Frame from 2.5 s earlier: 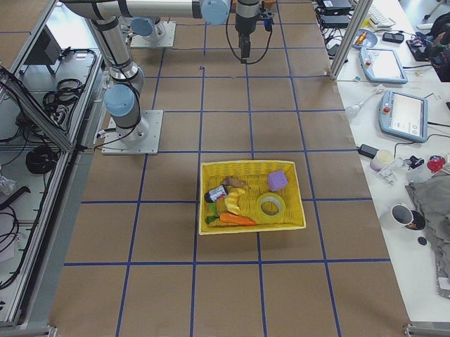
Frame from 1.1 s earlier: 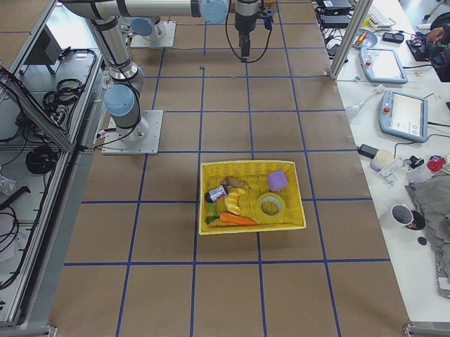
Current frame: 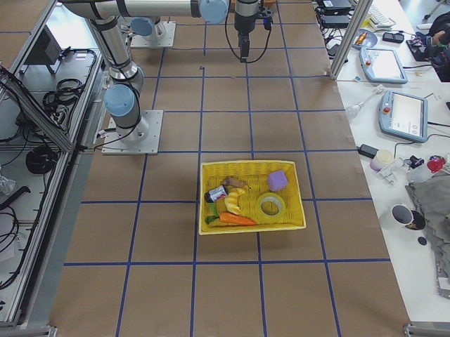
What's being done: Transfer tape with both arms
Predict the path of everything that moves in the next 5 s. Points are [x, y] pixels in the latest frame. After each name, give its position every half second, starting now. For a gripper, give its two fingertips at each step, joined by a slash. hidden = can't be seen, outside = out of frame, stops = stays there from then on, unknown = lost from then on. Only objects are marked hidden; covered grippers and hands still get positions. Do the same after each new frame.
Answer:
yellow tape roll: [270, 207] [270, 207] [270, 207] [270, 207] [270, 207] [270, 207] [270, 207] [271, 207] [271, 202] [270, 181] [269, 136]
robot's right gripper: [241, 48]/[243, 62] [240, 48]/[242, 62] [249, 54]/[248, 69] [271, 110]/[266, 128] [285, 173]/[280, 192] [287, 191]/[280, 208] [282, 192]/[273, 208] [280, 193]/[272, 206] [279, 195]/[277, 199] [277, 173]/[275, 177] [283, 118]/[281, 121]

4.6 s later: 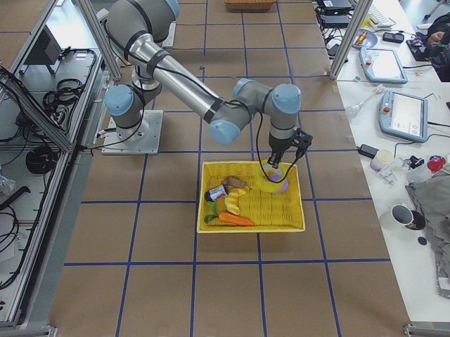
yellow tape roll: [270, 177] [268, 127] [265, 91] [258, 82] [251, 74] [249, 73] [249, 73] [249, 73] [249, 73] [249, 73] [250, 69]
robot's left gripper: outside outside outside outside outside outside outside [245, 8]/[246, 17] [246, 43]/[247, 52] [248, 54]/[248, 63] [248, 62]/[248, 70]
robot's right gripper: [278, 164]/[276, 168] [282, 109]/[280, 112] [271, 79]/[268, 82] [263, 69]/[260, 71] [258, 66]/[256, 68] [257, 64]/[253, 67] [265, 58]/[255, 67] [267, 59]/[261, 72] [257, 56]/[253, 70] [253, 52]/[250, 66] [247, 49]/[244, 63]

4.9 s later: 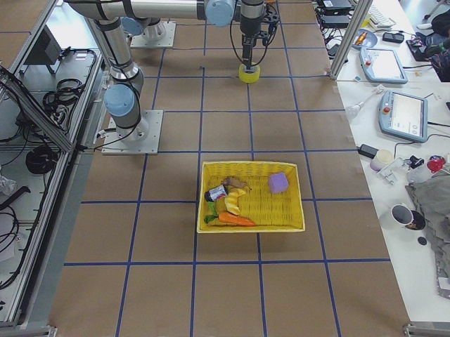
yellow tape roll: [249, 73] [253, 59] [257, 45] [259, 38] hidden hidden hidden hidden hidden hidden hidden
robot's left gripper: [248, 61]/[248, 69] [248, 66]/[248, 69] [254, 50]/[254, 52] [260, 8]/[260, 10] outside outside outside outside outside outside outside

